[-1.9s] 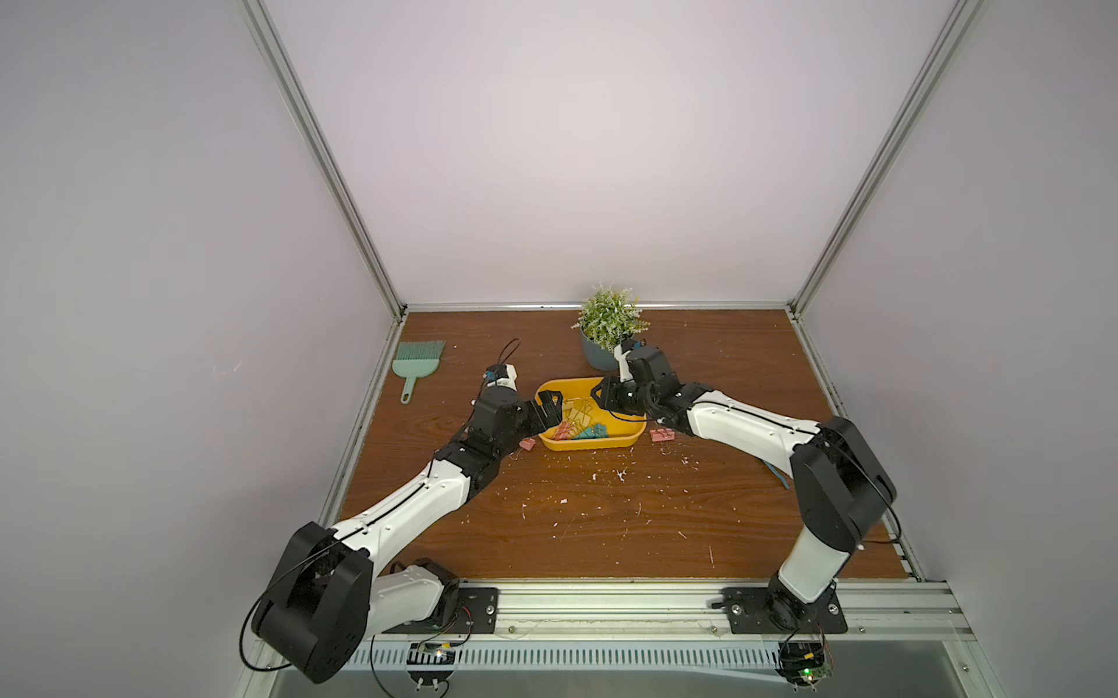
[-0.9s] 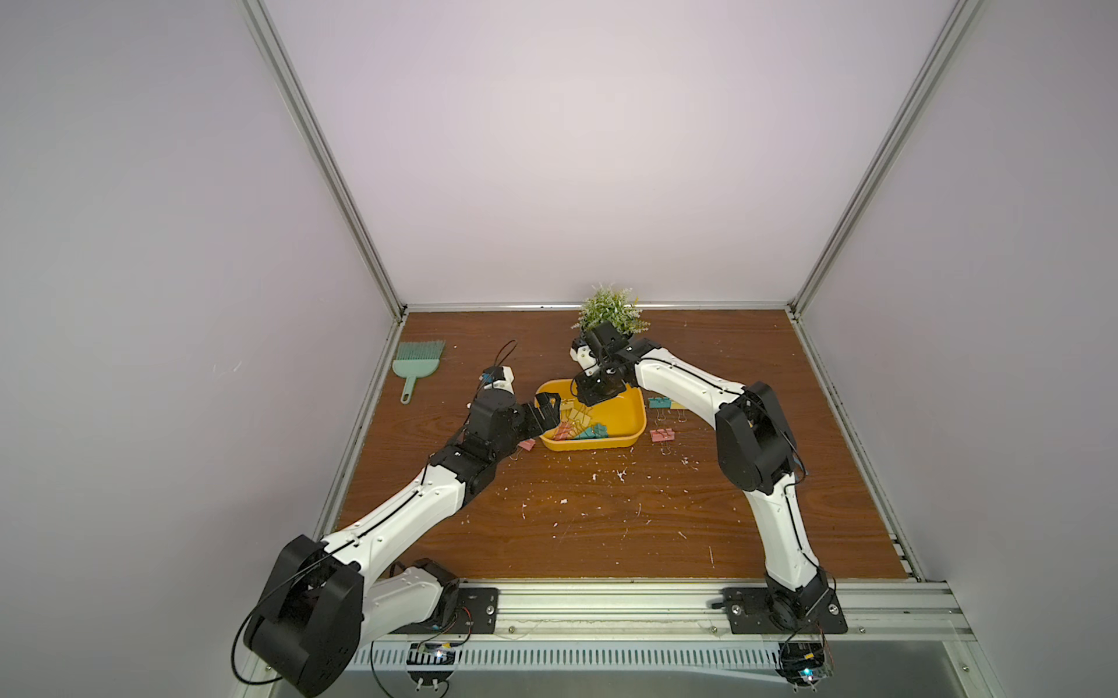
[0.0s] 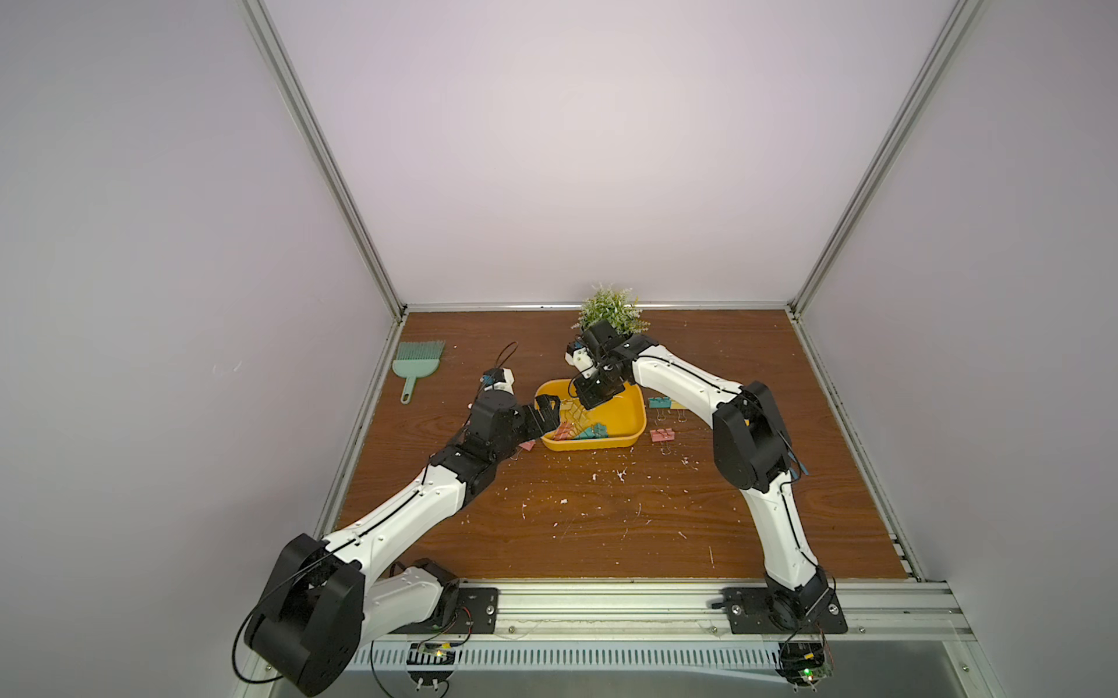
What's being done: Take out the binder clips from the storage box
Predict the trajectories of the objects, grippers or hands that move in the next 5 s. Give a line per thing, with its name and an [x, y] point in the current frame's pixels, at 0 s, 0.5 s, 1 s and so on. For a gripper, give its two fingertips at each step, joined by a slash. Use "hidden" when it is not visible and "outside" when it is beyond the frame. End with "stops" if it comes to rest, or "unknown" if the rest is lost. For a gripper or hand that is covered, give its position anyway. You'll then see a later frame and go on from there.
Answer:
yellow binder clip: [575, 412] [585, 402] [603, 403] [632, 416] [662, 430] [692, 443] [686, 447] [683, 448] [683, 448] [687, 447] [696, 445]
robot's left gripper: [523, 413]/[558, 400] [525, 412]/[560, 399] [534, 402]/[570, 392] [559, 395]/[597, 390] [591, 400]/[630, 402] stops
robot's right gripper: [581, 399]/[582, 399] [591, 386]/[592, 386] [608, 391]/[609, 391] [675, 388]/[675, 388] [701, 418]/[701, 419] [705, 437]/[705, 438] [700, 441]/[701, 443] [693, 440]/[707, 453] [684, 439]/[695, 450] [693, 445]/[696, 448] [706, 440]/[706, 441]

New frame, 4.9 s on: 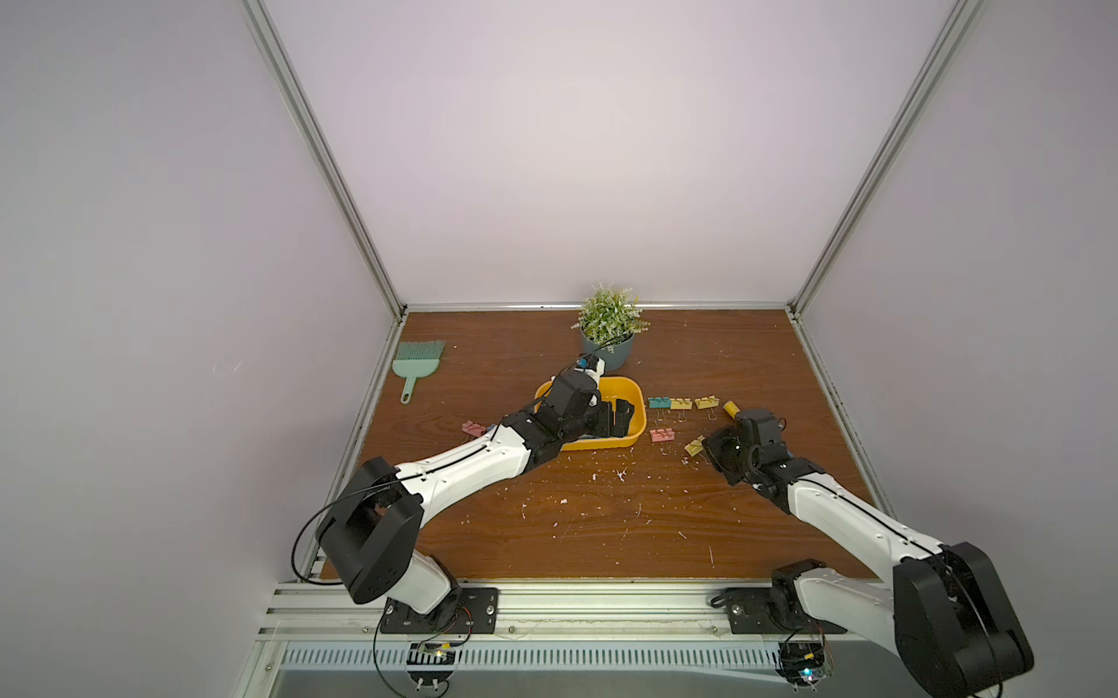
robot's left gripper: [593, 403]/[633, 409] [592, 403]/[632, 408] [591, 403]/[631, 408] [591, 403]/[631, 408] [579, 399]/[621, 403] [530, 412]/[566, 400] [517, 414]/[552, 399] stops
robot's right gripper: [704, 443]/[704, 444] [708, 439]/[708, 439] [696, 435]/[696, 435] [691, 430]/[693, 440] [695, 419]/[701, 430] [613, 392]/[620, 396] [568, 398]/[576, 402] [561, 402]/[569, 407] stops

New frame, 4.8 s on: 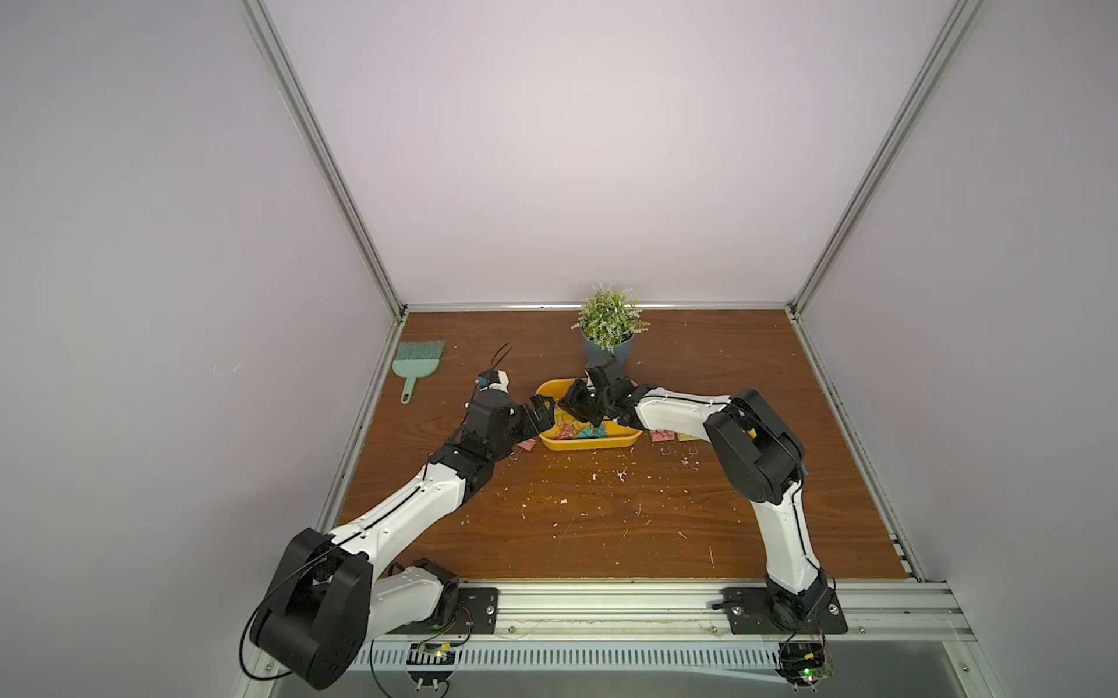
yellow binder clip: [571, 422] [571, 422] [571, 422] [567, 421] [565, 419] [559, 416] hidden hidden hidden hidden [599, 379]
robot's left gripper: [518, 415]/[552, 400] [520, 417]/[553, 402] [521, 417]/[554, 403] [521, 417]/[554, 403] [521, 417]/[554, 403] [508, 417]/[544, 402] [474, 414]/[512, 395] [467, 419]/[505, 398] [466, 421]/[504, 400] [467, 421]/[504, 400] [491, 413]/[528, 398]
robot's right gripper: [558, 402]/[561, 405] [561, 403]/[564, 406] [558, 401]/[566, 408] [555, 403]/[563, 411] [549, 401]/[558, 409] [552, 393]/[564, 397] [547, 395]/[558, 391] [539, 412]/[549, 403] [546, 412]/[553, 404] [554, 401]/[554, 400] [611, 379]/[612, 379]

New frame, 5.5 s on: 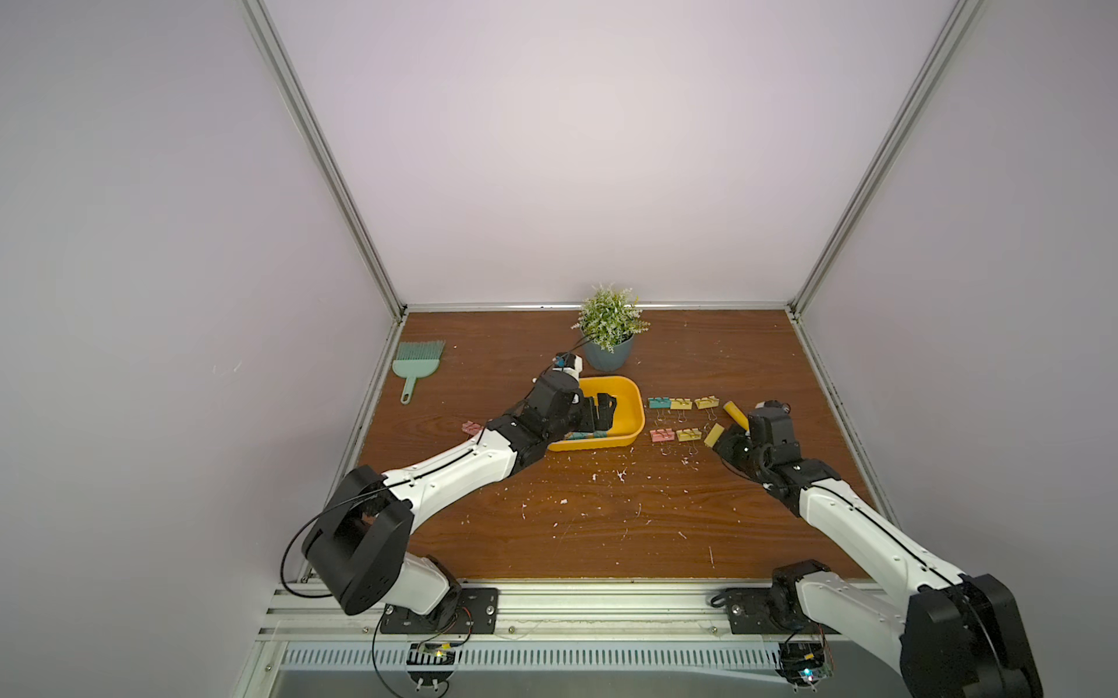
teal binder clip: [597, 429] hidden hidden hidden hidden hidden [618, 422] [613, 405] [569, 434] [524, 463] [498, 480]
robot's left gripper: [575, 401]/[615, 401] [582, 409]/[621, 410] [583, 413]/[618, 415] [584, 415]/[607, 418] [584, 425]/[596, 426] [601, 427]/[602, 427] [615, 417]/[616, 416] [606, 401]/[607, 401] [511, 432]/[512, 431] [488, 476]/[489, 474] [473, 483]/[490, 456]
robot's right gripper: [720, 439]/[721, 439] [726, 436]/[726, 436] [721, 441]/[725, 450] [720, 446]/[728, 458] [710, 426]/[720, 437] [705, 431]/[715, 441] [705, 422]/[715, 432] [672, 404]/[684, 411] [604, 408]/[617, 408] [594, 410]/[608, 410] [603, 406]/[618, 405]

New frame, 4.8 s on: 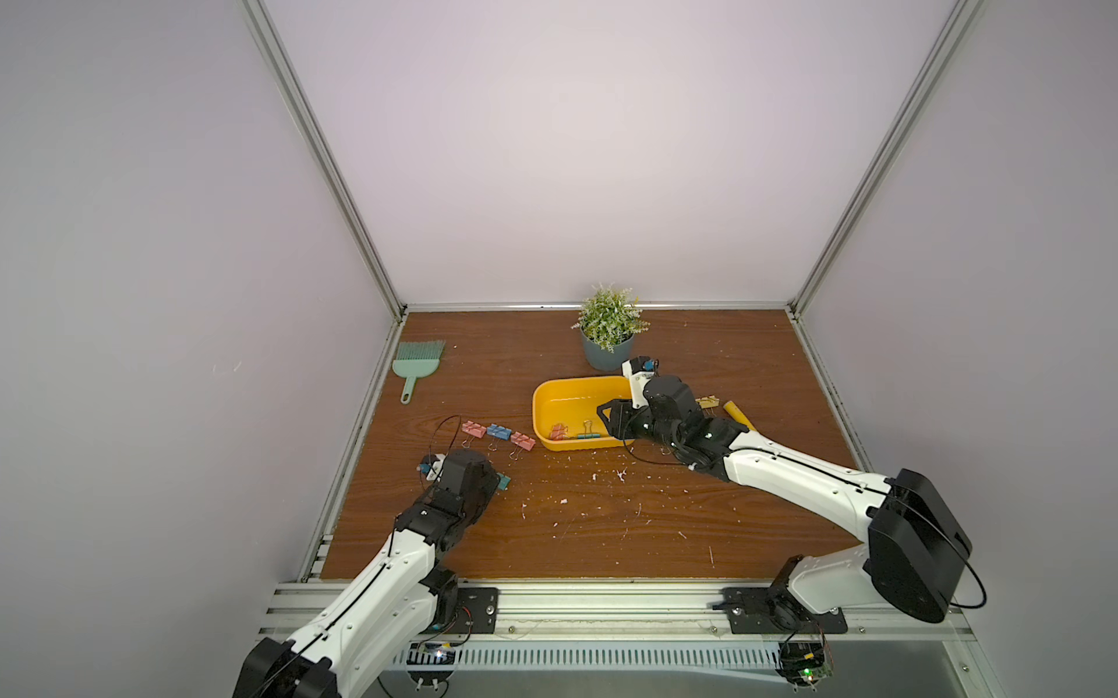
teal binder clip: [587, 433] [587, 433] [587, 433] [587, 433] [587, 433] [591, 424] [596, 413] [579, 417] [545, 454] hidden hidden
robot's left gripper: [485, 483]/[492, 470] [472, 438]/[499, 416] [563, 405]/[584, 406] [583, 413]/[600, 417] [588, 426]/[600, 428] [593, 426]/[598, 427] [605, 410]/[606, 410] [567, 406]/[567, 406] [529, 447]/[529, 446] [526, 472]/[527, 471] [525, 477]/[531, 467]
robot's right gripper: [597, 409]/[612, 408] [617, 396]/[635, 395] [638, 408]/[656, 409] [640, 409]/[658, 411] [639, 412]/[656, 414] [638, 414]/[655, 416] [638, 414]/[655, 416] [632, 412]/[648, 414] [614, 421]/[630, 422] stops

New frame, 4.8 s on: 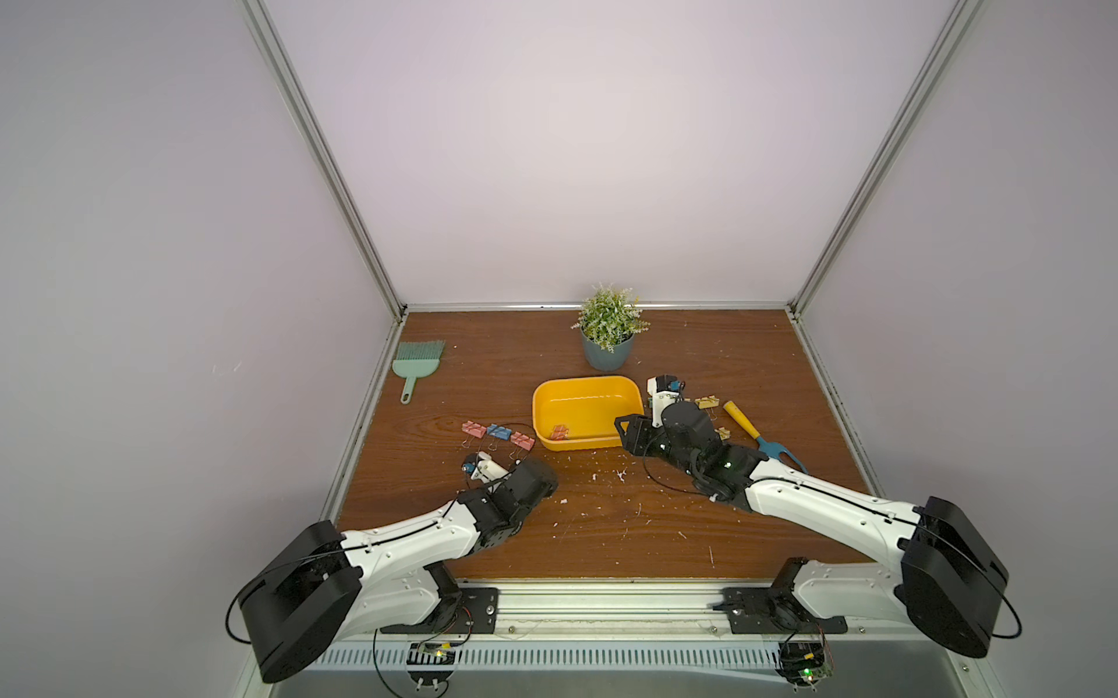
pink binder clip: [559, 431] [559, 431] [559, 431] hidden hidden hidden [589, 424] [584, 414] hidden hidden hidden
robot's left gripper: [526, 474]/[528, 471] [514, 483]/[528, 460] [519, 435]/[546, 424] [562, 409]/[586, 410] [566, 432]/[582, 433] [579, 425]/[583, 426] [585, 411]/[586, 411] [574, 411]/[574, 411] [578, 441]/[579, 441] [579, 467]/[580, 470] [577, 465]/[588, 486]
robot's right gripper: [614, 421]/[631, 422] [619, 418]/[638, 418] [623, 410]/[642, 410] [623, 411]/[642, 411] [624, 412]/[643, 412] [624, 412]/[643, 413] [624, 412]/[643, 413] [631, 405]/[650, 406] [644, 405]/[663, 407] [675, 406]/[694, 413] [699, 400]/[723, 410]

